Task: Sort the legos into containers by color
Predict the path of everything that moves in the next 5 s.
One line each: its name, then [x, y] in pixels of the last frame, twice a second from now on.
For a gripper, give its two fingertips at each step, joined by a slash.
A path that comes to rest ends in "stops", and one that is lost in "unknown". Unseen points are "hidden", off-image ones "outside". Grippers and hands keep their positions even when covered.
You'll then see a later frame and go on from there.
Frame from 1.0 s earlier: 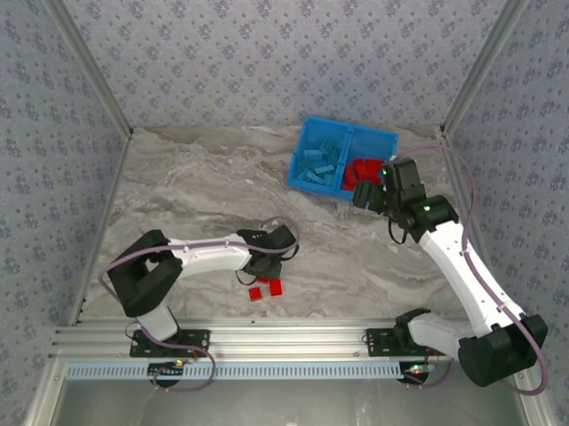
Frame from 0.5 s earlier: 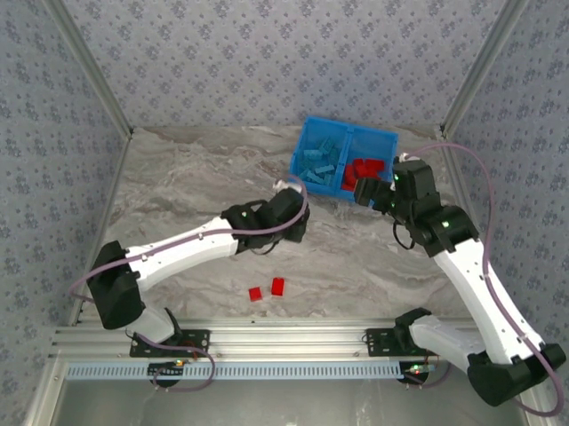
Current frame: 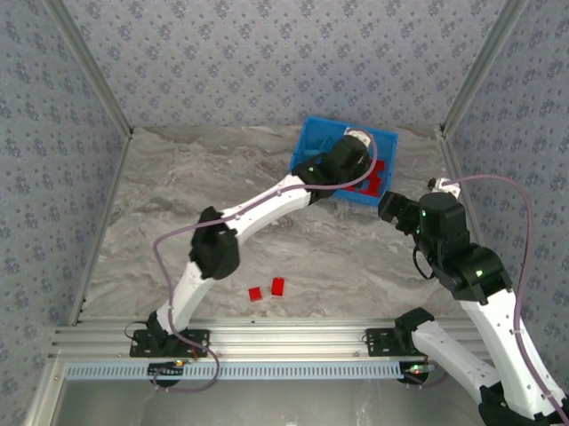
rectangular red lego brick: [277, 286] [277, 286] [277, 286] [277, 286] [277, 286] [277, 286] hidden hidden hidden hidden [366, 157]
robot's left gripper: [354, 160]/[363, 163] [363, 164]/[372, 170] [363, 153]/[382, 163] [297, 142]/[322, 158] [215, 215]/[249, 224] [204, 222]/[239, 229] [209, 224]/[243, 231] [230, 226]/[261, 237] [243, 233]/[270, 247] [232, 236]/[262, 245] [235, 287]/[267, 281]
robot's right gripper: [390, 196]/[425, 210] [393, 205]/[429, 219] [394, 210]/[429, 224] [337, 242]/[368, 243] [280, 289]/[309, 280] [269, 287]/[287, 280] [286, 275]/[294, 273] [347, 183]/[356, 184] [363, 142]/[371, 144] [356, 147]/[372, 151] [346, 171]/[375, 176]

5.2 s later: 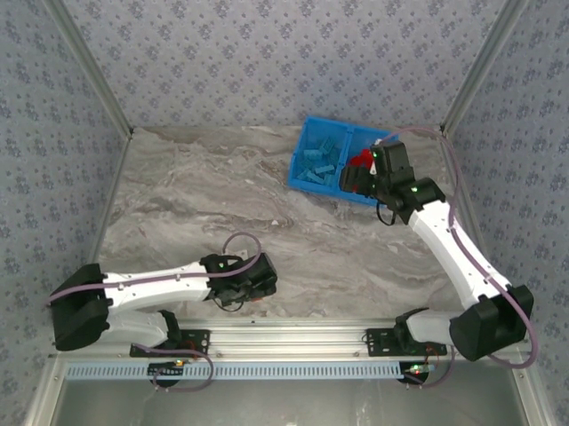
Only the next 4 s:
small square red lego brick: [255, 294] hidden hidden hidden hidden [360, 173] stops
robot's left gripper: [236, 294]/[266, 285] [250, 296]/[260, 293] [289, 237]/[295, 236] [354, 161]/[360, 163] [361, 160]/[372, 167] [354, 148]/[376, 162] [224, 172]/[261, 184] [150, 227]/[185, 222] [150, 224]/[181, 217]
robot's right gripper: [347, 177]/[378, 183] [355, 180]/[386, 187] [368, 186]/[399, 196] [391, 201]/[421, 217] [391, 209]/[422, 225] [389, 217]/[421, 233] [381, 231]/[414, 238] [390, 213]/[420, 220] [380, 201]/[410, 203]

